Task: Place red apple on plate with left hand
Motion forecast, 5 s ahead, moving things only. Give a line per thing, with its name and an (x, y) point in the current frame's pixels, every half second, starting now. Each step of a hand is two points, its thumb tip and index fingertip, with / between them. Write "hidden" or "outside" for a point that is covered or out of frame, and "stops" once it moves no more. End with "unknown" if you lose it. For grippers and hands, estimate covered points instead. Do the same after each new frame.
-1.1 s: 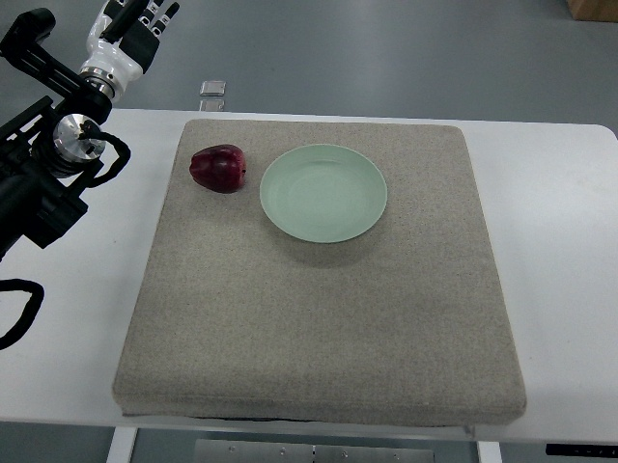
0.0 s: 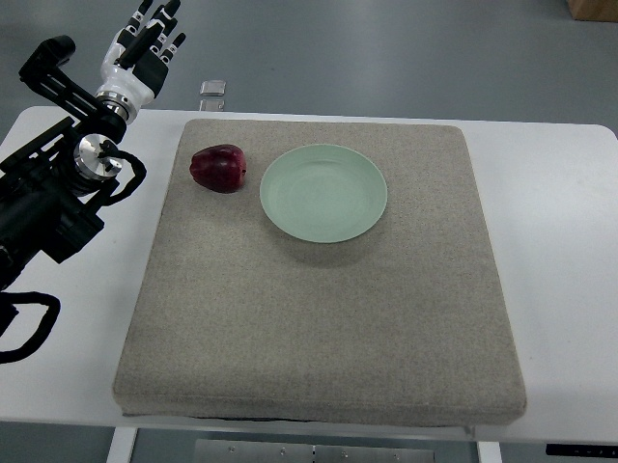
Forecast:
red apple: (218, 169) (218, 169) (218, 169) (218, 169) (218, 169) (218, 169) (218, 169) (219, 166) (223, 148) (273, 165) (325, 188)
black and white robot hand: (177, 2)/(150, 0) (197, 13)/(159, 0) (240, 73)/(210, 25) (244, 143)/(247, 78) (236, 181)/(261, 119) (223, 193)/(256, 132) (227, 200)/(259, 146) (226, 196)/(252, 157) (232, 177)/(253, 140) (280, 194)/(303, 157) (330, 217)/(356, 180)

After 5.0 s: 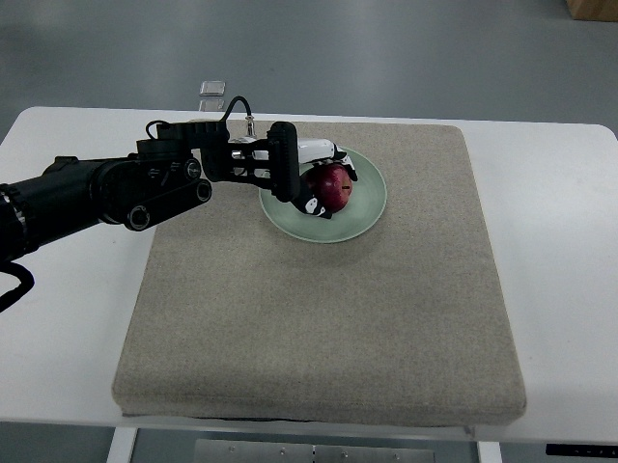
black and white robot hand: (330, 217)/(356, 180) (324, 215)/(352, 173) (311, 213)/(349, 151) (280, 182)/(308, 119) (243, 129)/(247, 62) (216, 81)/(190, 16) (207, 62)/(180, 15) (199, 42)/(170, 14) (192, 25)/(163, 13) stops

